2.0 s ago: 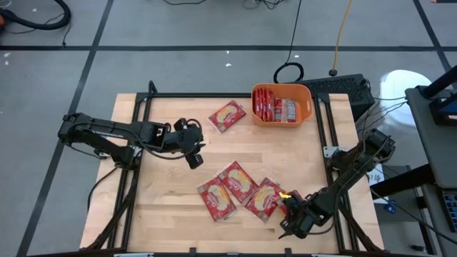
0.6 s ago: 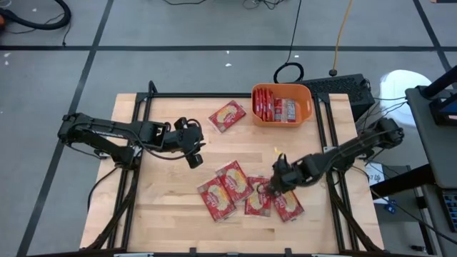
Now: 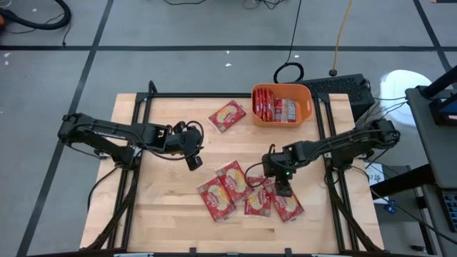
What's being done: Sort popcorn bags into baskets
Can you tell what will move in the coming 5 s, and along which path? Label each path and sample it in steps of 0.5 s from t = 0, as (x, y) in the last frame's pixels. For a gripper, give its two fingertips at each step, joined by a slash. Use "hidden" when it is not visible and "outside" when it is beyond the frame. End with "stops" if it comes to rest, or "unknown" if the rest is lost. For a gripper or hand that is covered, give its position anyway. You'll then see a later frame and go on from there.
red popcorn bag: (285, 202) (283, 204) (282, 206) (263, 185) (250, 147) (245, 126) (244, 124) (235, 134) (226, 148) (231, 148) (233, 147)
robot's left gripper: (202, 143)/(203, 147) (202, 146)/(204, 150) (202, 142)/(204, 146) (213, 135)/(215, 139) (224, 117)/(230, 130) (235, 125)/(238, 136) (244, 126)/(244, 128) (228, 139)/(229, 142) (225, 144)/(226, 146) (230, 144)/(230, 146) (232, 143)/(232, 145)
robot's right gripper: (276, 191)/(276, 182) (276, 189)/(275, 182) (276, 189)/(276, 189) (262, 175)/(262, 175) (259, 140)/(259, 140) (259, 114)/(259, 114) (259, 114)/(259, 114) (267, 129)/(267, 126) (241, 139)/(243, 132) (239, 152)/(239, 142) (234, 147)/(234, 144)

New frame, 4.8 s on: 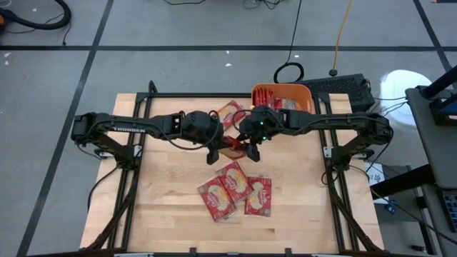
red popcorn bag: (233, 148) (234, 147) (245, 141) (262, 116) (280, 91) (286, 92) (283, 104) (281, 106) (277, 106) stops
robot's left gripper: (232, 143)/(232, 146) (231, 138)/(233, 145) (213, 117)/(219, 129) (202, 122)/(209, 131) (203, 120)/(211, 128) (204, 122)/(211, 130) stops
robot's right gripper: (234, 149)/(234, 143) (236, 147)/(236, 145) (249, 139)/(249, 139) (274, 103)/(275, 103) (290, 87)/(291, 87) (287, 96)/(288, 96) (287, 105)/(288, 105) (281, 107)/(282, 108) (277, 110)/(280, 110) (269, 102)/(276, 104) (273, 96)/(280, 98)

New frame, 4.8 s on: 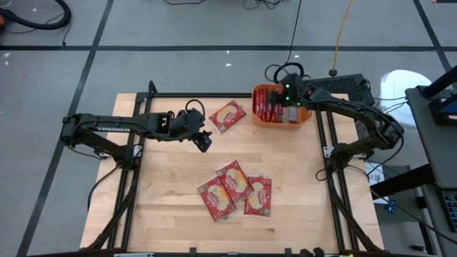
robot's left gripper: (205, 125)/(212, 133) (204, 124)/(211, 132) (204, 124)/(211, 132) (206, 126)/(214, 133) (206, 125)/(214, 133) (206, 125)/(214, 133) (204, 126)/(211, 133) (200, 140)/(206, 148) (201, 154)/(206, 163) (201, 163)/(205, 173) (203, 167)/(208, 175)
robot's right gripper: (268, 97)/(275, 99) (278, 98)/(283, 99) (284, 99)/(284, 99) (277, 100)/(277, 100) (275, 97)/(275, 97) (276, 93)/(276, 93) (272, 120)/(272, 120) (267, 161)/(267, 161) (255, 185)/(257, 185) (251, 191)/(255, 190) (244, 192)/(251, 191)

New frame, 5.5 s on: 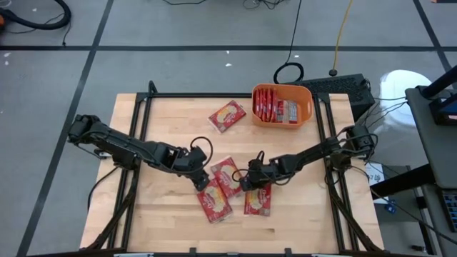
robot's left gripper: (203, 167)/(209, 176) (203, 163)/(209, 172) (205, 159)/(209, 170) (204, 163)/(209, 173) (207, 168)/(206, 179) (206, 162)/(203, 172) (210, 165)/(209, 169) (213, 172)/(213, 172) (213, 173)/(213, 173) (217, 169)/(217, 169) (217, 164)/(217, 164)
robot's right gripper: (246, 187)/(247, 186) (238, 183)/(238, 183) (230, 177)/(230, 177) (233, 166)/(233, 166) (236, 161)/(238, 161) (239, 174)/(242, 173) (240, 178)/(243, 177) (237, 178)/(240, 176) (236, 177)/(238, 174) (238, 176)/(240, 168) (235, 177)/(238, 167)

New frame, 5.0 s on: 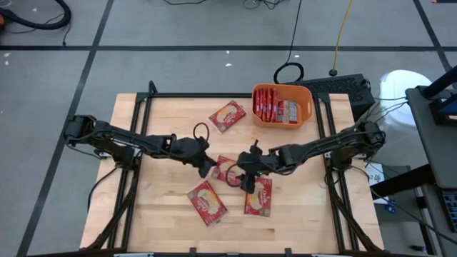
red popcorn bag: (231, 171) (233, 172) (233, 172) (232, 170) (230, 160) (229, 143) (227, 126) (228, 119) (228, 130) (228, 136) (230, 136)
robot's left gripper: (217, 164)/(217, 164) (209, 164)/(209, 171) (216, 169)/(216, 174) (216, 171)/(216, 175) (213, 167)/(214, 172) (206, 146)/(206, 159) (213, 131)/(216, 145) (215, 133)/(218, 146) (215, 129)/(217, 140) (214, 127)/(215, 132) (215, 131)/(215, 133)
robot's right gripper: (235, 177)/(238, 167) (247, 181)/(253, 174) (246, 175)/(253, 176) (244, 167)/(249, 167) (239, 165)/(239, 165) (238, 148)/(238, 148) (247, 130)/(247, 130) (248, 125)/(248, 125) (247, 130)/(247, 130) (246, 137)/(246, 137) (249, 128)/(248, 130)

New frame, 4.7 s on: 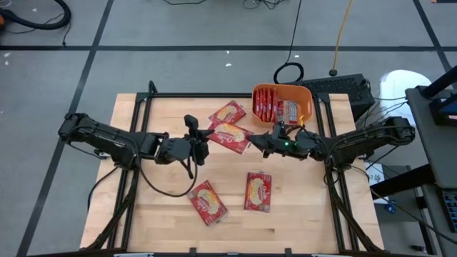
red popcorn bag: (228, 136) (231, 136) (234, 130) (244, 125) (256, 126) (252, 125) (251, 125) (251, 125) (250, 122) (249, 115) (250, 110)
robot's left gripper: (215, 131)/(215, 132) (215, 131)/(216, 133) (218, 132)/(219, 134) (231, 123)/(232, 124) (242, 130)/(243, 131) (235, 133)/(236, 134) (234, 131)/(235, 132) (235, 131)/(236, 132) (235, 131)/(235, 132) (232, 118)/(233, 119) (231, 112)/(232, 113)
robot's right gripper: (246, 136)/(246, 137) (255, 119)/(253, 123) (280, 106)/(277, 110) (286, 96)/(286, 95) (267, 124)/(268, 115) (262, 138)/(260, 128) (246, 132)/(245, 123) (248, 130)/(246, 124) (252, 123)/(255, 116) (254, 108)/(259, 115) (247, 105)/(246, 115)

